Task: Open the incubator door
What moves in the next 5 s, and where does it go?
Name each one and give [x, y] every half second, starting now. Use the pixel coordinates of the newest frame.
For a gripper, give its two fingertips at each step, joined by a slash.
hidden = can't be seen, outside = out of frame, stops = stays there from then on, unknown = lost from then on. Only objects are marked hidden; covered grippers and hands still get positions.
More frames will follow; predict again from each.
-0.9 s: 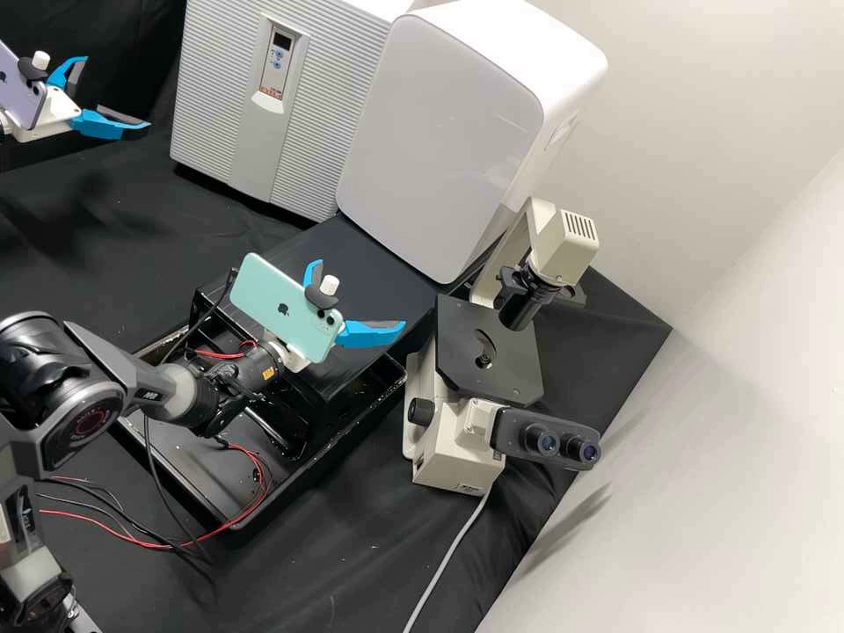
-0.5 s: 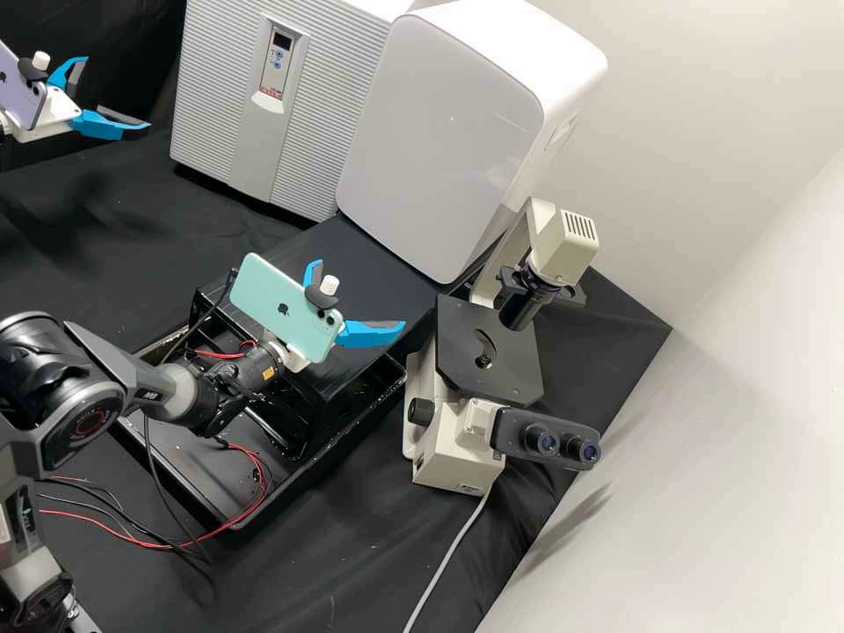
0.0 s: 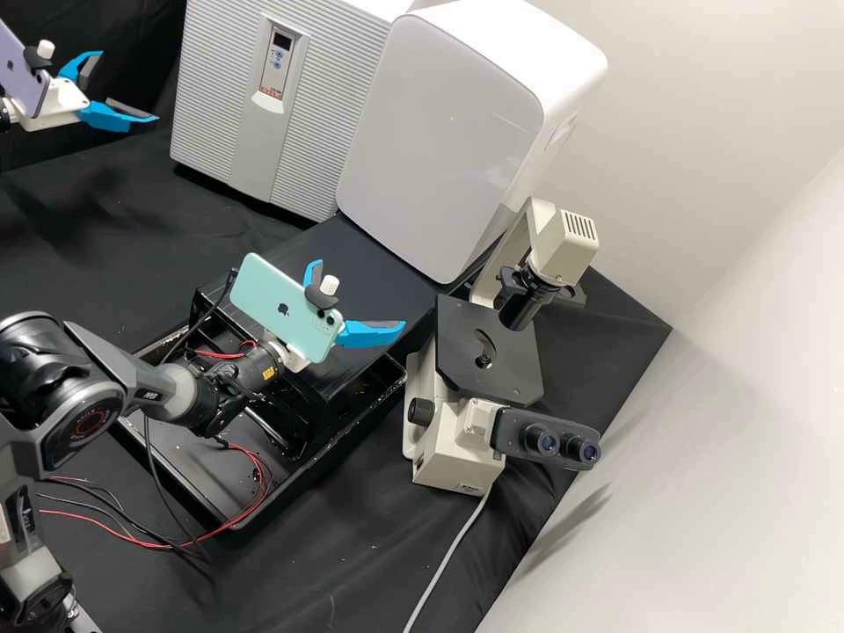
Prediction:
left gripper: [103, 51]/[160, 119] [132, 22]/[179, 87] [183, 16]/[211, 83] [189, 21]/[220, 80] [189, 32]/[222, 90] [189, 42]/[224, 99] [188, 46]/[224, 103] [188, 47]/[223, 102] [187, 47]/[222, 102] [186, 49]/[217, 94] [186, 50]/[212, 87]

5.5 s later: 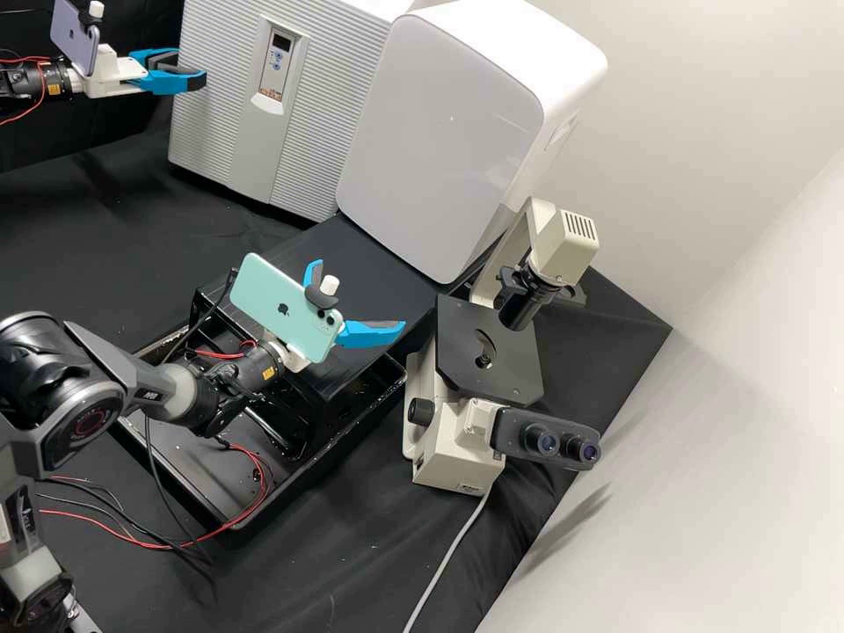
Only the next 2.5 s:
white ribbed incubator door: [273, 96] [271, 98] [270, 104] [276, 117] [290, 135] [298, 145]
left gripper: [185, 51]/[207, 79] [181, 55]/[200, 80] [172, 69]/[184, 90] [159, 83]/[162, 98] [141, 67]/[145, 84] [131, 58]/[136, 76]

